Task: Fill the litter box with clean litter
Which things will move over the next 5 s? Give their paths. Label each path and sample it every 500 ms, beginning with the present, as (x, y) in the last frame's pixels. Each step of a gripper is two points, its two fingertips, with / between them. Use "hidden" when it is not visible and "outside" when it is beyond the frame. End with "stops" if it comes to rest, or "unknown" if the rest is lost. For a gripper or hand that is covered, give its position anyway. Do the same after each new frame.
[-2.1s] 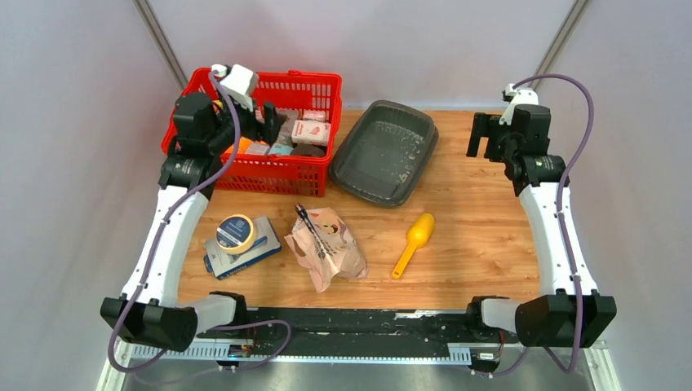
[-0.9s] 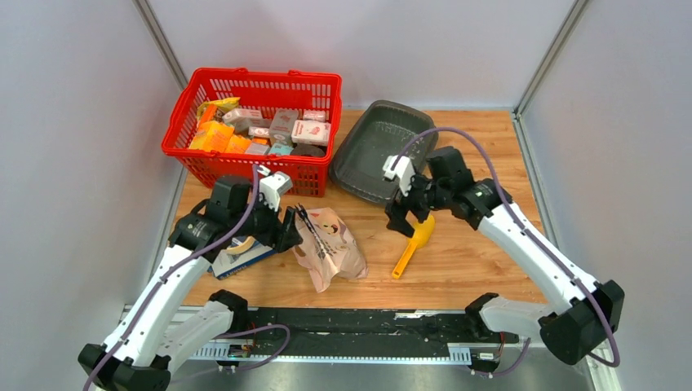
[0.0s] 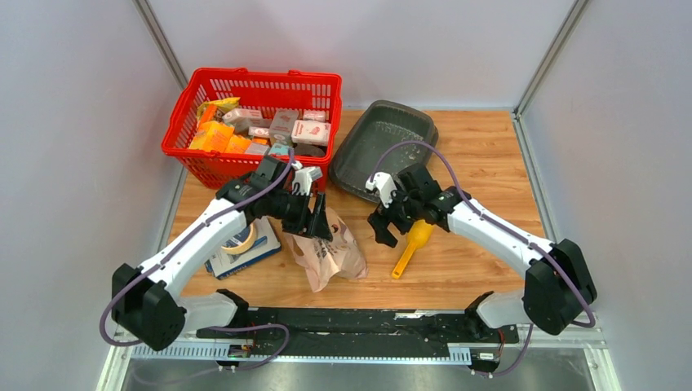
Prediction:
pink cat litter bag: (327, 247) (328, 252) (327, 250) (331, 262) (333, 265) (328, 265) (330, 258) (338, 242) (348, 221) (349, 218) (348, 214)
robot's left gripper: (315, 236)/(332, 239) (312, 253)/(324, 257) (319, 249)/(319, 249) (338, 253)/(338, 253) (333, 237)/(337, 255) (314, 248)/(323, 256) (324, 247)/(324, 247) (333, 233)/(333, 233) (342, 205)/(342, 205) (341, 174)/(340, 197) (314, 181)/(325, 199)
robot's right gripper: (377, 241)/(391, 217) (377, 236)/(393, 212) (380, 230)/(396, 205) (396, 222)/(414, 199) (397, 226)/(415, 202) (398, 226)/(416, 203) (406, 216)/(426, 195) (413, 216)/(434, 192) (410, 210)/(430, 187) (406, 201)/(422, 175) (377, 206)/(385, 182)

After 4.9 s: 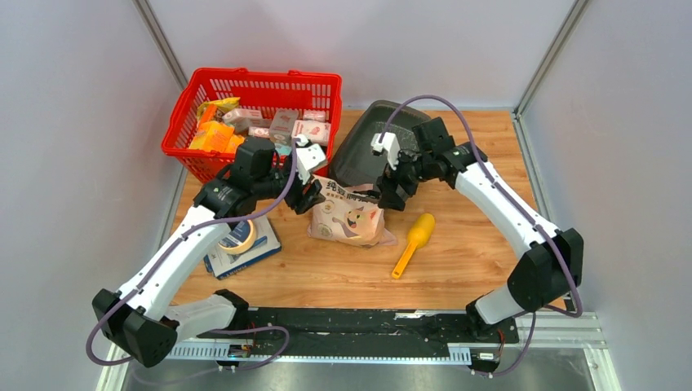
black bag clip: (365, 193) (366, 193) (378, 188) (424, 188) (451, 233) (456, 234) stops
robot's left gripper: (314, 179)/(325, 197) (310, 182)/(322, 197) (310, 183)/(322, 198) (313, 184)/(325, 199) (318, 183)/(329, 197) (318, 185)/(329, 198) (301, 177)/(317, 192) (282, 189)/(301, 198) (287, 193)/(305, 203) (302, 199)/(317, 205) (319, 196)/(326, 196)
robot's right gripper: (380, 205)/(388, 181) (371, 203)/(377, 183) (371, 193)/(371, 192) (434, 182)/(435, 181) (452, 227)/(453, 227) (458, 226)/(459, 226) (456, 197)/(474, 195) (373, 208)/(382, 190) (366, 205)/(367, 204) (369, 218)/(369, 218) (368, 219)/(368, 218)

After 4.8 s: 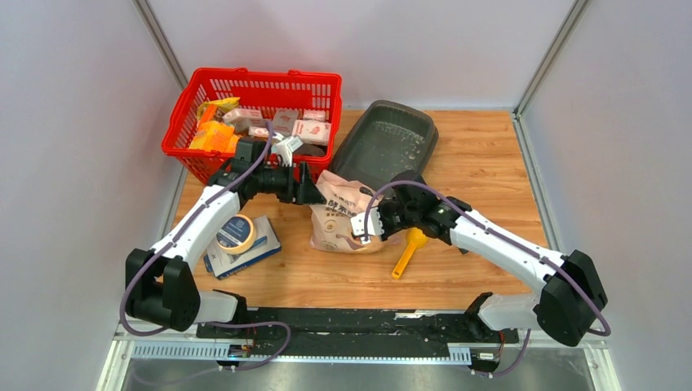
robot's left gripper: (312, 198)/(325, 200) (328, 193)/(328, 193) (323, 201)/(323, 201) (316, 197)/(318, 200) (297, 158)/(308, 182) (330, 179)/(332, 196) (329, 188)/(329, 188) (323, 191)/(323, 191) (324, 190)/(324, 190) (321, 190)/(321, 190) (319, 192)/(319, 192)
robot's right gripper: (369, 219)/(369, 219) (367, 212)/(367, 189) (360, 201)/(368, 172) (355, 185)/(355, 185) (350, 180)/(350, 180) (348, 174)/(348, 174) (371, 153)/(388, 133) (368, 183)/(387, 172) (368, 197)/(390, 189) (362, 199)/(389, 191) (377, 198)/(405, 183)

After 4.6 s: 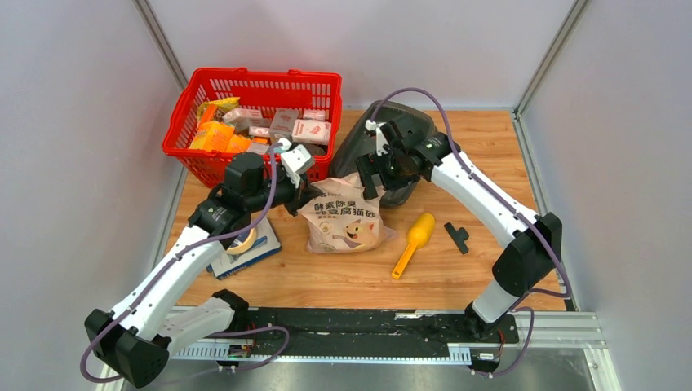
pink cat litter bag: (345, 216) (344, 217) (343, 218) (343, 215) (344, 211) (343, 207) (343, 202) stops
yellow plastic scoop: (415, 243) (415, 243) (415, 243) (415, 243) (415, 243) (415, 243) (415, 243) (415, 243) (424, 249) (420, 199) (392, 148)
robot's left gripper: (321, 190)/(321, 190) (319, 192)/(319, 192) (318, 191)/(318, 191) (319, 191)/(319, 191) (319, 183)/(319, 183) (322, 182)/(322, 182) (318, 160)/(327, 173) (310, 159)/(321, 174) (303, 163)/(313, 178) (318, 160)/(327, 177) (352, 146)/(358, 165)
robot's right gripper: (367, 196)/(395, 186) (372, 197)/(397, 183) (369, 198)/(385, 189) (384, 204)/(384, 204) (384, 183)/(385, 182) (367, 177)/(393, 161) (434, 252)/(445, 226) (423, 265)/(413, 237) (410, 266)/(405, 261) (406, 197)/(406, 191) (378, 135)/(378, 132)

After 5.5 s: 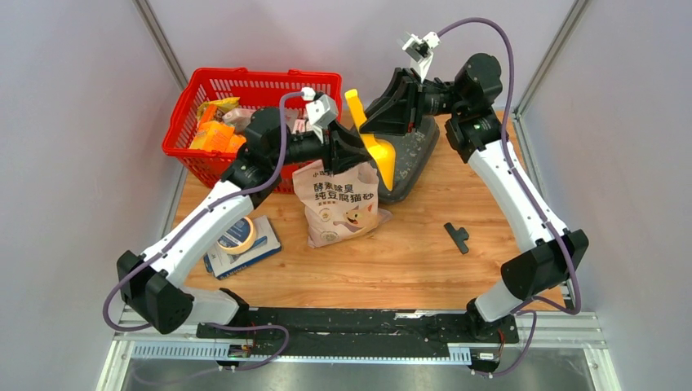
yellow plastic scoop: (372, 142) (373, 136) (364, 145) (350, 141) (344, 139) (343, 139) (350, 137) (353, 137) (359, 151) (358, 153) (362, 143)
robot's left gripper: (369, 144)/(373, 155) (380, 147)/(380, 147) (356, 155)/(356, 155) (331, 133)/(331, 133) (330, 138)/(330, 138) (330, 138)/(330, 138) (335, 142)/(341, 153) (342, 141)/(342, 141) (343, 149)/(343, 149) stops
robot's right gripper: (361, 126)/(359, 122) (358, 122)/(357, 118) (399, 97)/(411, 86) (377, 131)/(397, 113) (345, 129)/(362, 117) (338, 117)/(343, 114) (346, 117)/(350, 113) (352, 115)/(354, 111) (361, 137)/(367, 125) (363, 140)/(371, 129) (363, 139)/(366, 133)

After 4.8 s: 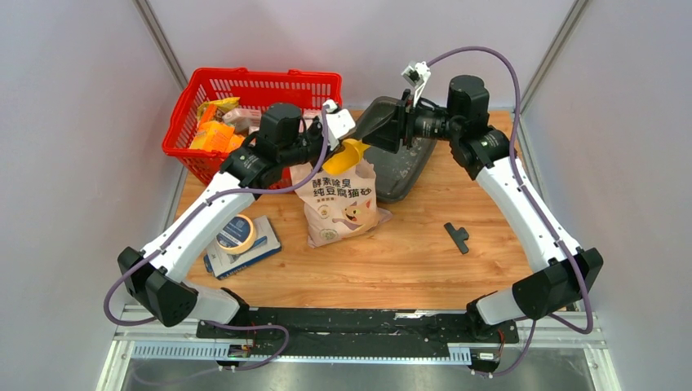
yellow plastic scoop: (357, 149) (370, 133) (383, 117) (384, 128) (385, 141) (378, 155) (378, 167) (378, 176) hidden hidden (365, 188)
robot's left gripper: (345, 147)/(345, 147) (344, 147)/(344, 147) (318, 129)/(329, 146) (329, 150)/(337, 167) (333, 163)/(333, 163) (336, 174)/(336, 174) (340, 178)/(340, 178) (343, 178)/(343, 178) stops
robot's right gripper: (364, 138)/(370, 131) (363, 138)/(366, 134) (388, 108)/(391, 104) (394, 122)/(399, 118) (387, 130)/(391, 127) (381, 146)/(387, 144) (372, 158)/(379, 156) (371, 174)/(379, 171) (374, 180)/(382, 178) (373, 181)/(379, 182) (370, 178)/(374, 181)

